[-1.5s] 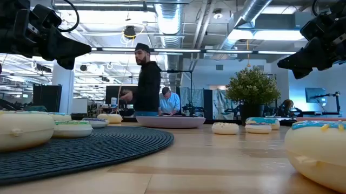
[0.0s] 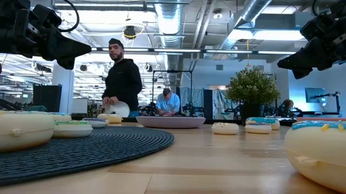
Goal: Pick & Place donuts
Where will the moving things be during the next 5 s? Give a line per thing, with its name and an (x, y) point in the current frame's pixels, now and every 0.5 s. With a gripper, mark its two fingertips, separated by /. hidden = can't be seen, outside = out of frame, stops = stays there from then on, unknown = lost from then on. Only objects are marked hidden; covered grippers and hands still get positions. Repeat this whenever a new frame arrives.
robot's left gripper: (91, 52)/(91, 51) (91, 52)/(91, 51) (92, 52)/(91, 51) (96, 65)/(97, 60) (104, 64)/(113, 62) (99, 87)/(110, 88) (92, 113)/(103, 115) (99, 113)/(110, 114) (102, 115)/(113, 116) (103, 121)/(114, 122) (105, 121)/(112, 122)

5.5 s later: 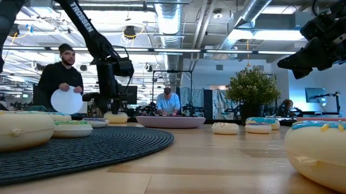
white-iced donut: (116, 117) (135, 99) (161, 87) (168, 87) (185, 88) (169, 111) (161, 113) (162, 112) (164, 113) (163, 115) (163, 117)
robot's left gripper: (107, 118)/(114, 118) (131, 101)/(137, 99) (161, 88)/(166, 85) (162, 88)/(168, 85) (178, 92)/(184, 91) (163, 113)/(168, 114) (155, 113)/(160, 115) (158, 112)/(164, 114) (156, 112)/(164, 114) (156, 111)/(164, 114) (154, 94)/(161, 98)

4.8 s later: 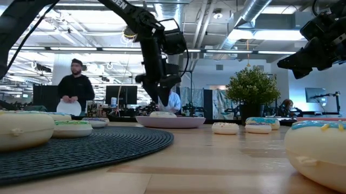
robot's left gripper: (156, 102)/(164, 105) (152, 80)/(155, 81) (125, 77)/(125, 77) (112, 79)/(115, 78) (109, 81)/(118, 81) (95, 88)/(101, 86) (62, 94)/(66, 90) (48, 111)/(45, 109) (58, 112)/(57, 110) (50, 119)/(49, 119) (50, 122)/(47, 124)

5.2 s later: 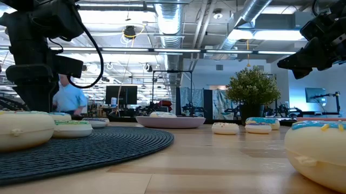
blue-iced donut: (46, 121) (44, 121) (44, 110) (120, 59) (175, 73) (191, 104) (191, 110) (191, 110) (190, 117) stops
robot's left gripper: (50, 122)/(47, 124) (48, 123)/(46, 124) (52, 113)/(51, 112) (128, 56)/(129, 51) (186, 78)/(189, 79) (188, 108)/(192, 109) (186, 110)/(191, 111) (185, 109)/(190, 110) (182, 110)/(189, 111) (185, 81)/(191, 82) (164, 63)/(164, 63)

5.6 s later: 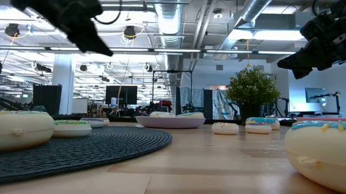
small purple-iced donut: (258, 129) (258, 129) (258, 129) (258, 129) (258, 129) (258, 129) (258, 129) (258, 129) (258, 129) (259, 128) (292, 94)
robot's left gripper: (112, 56)/(112, 56) (100, 66)/(100, 66) (99, 66)/(99, 66) (99, 68)/(99, 68) (97, 70)/(97, 70) stops
robot's right gripper: (279, 66)/(278, 66) (261, 37)/(261, 37) (238, 64)/(239, 65) (252, 94)/(257, 96) (255, 121)/(263, 118) (257, 129)/(265, 127) (254, 133)/(262, 131) (255, 133)/(263, 132) (256, 133)/(263, 132) (260, 131)/(266, 130) (293, 96)/(299, 101)

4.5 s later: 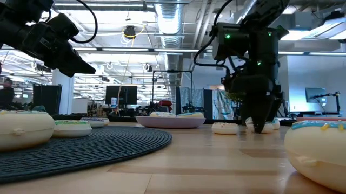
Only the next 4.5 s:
small purple-iced donut: (259, 128) (292, 94) hidden hidden hidden hidden hidden hidden hidden hidden
robot's left gripper: (96, 71)/(96, 71) (96, 71)/(96, 71) (96, 70)/(96, 70) (98, 68)/(98, 68) (98, 68)/(98, 68) (99, 66)/(99, 66) (99, 67)/(99, 67) (99, 66)/(99, 66) (104, 61)/(104, 60) (103, 64)/(105, 59)
robot's right gripper: (260, 131)/(266, 130) (293, 96)/(299, 101) outside outside outside (233, 58)/(240, 71) (206, 77)/(214, 89) (218, 92)/(226, 100) (247, 91)/(253, 97) (257, 89)/(263, 97)

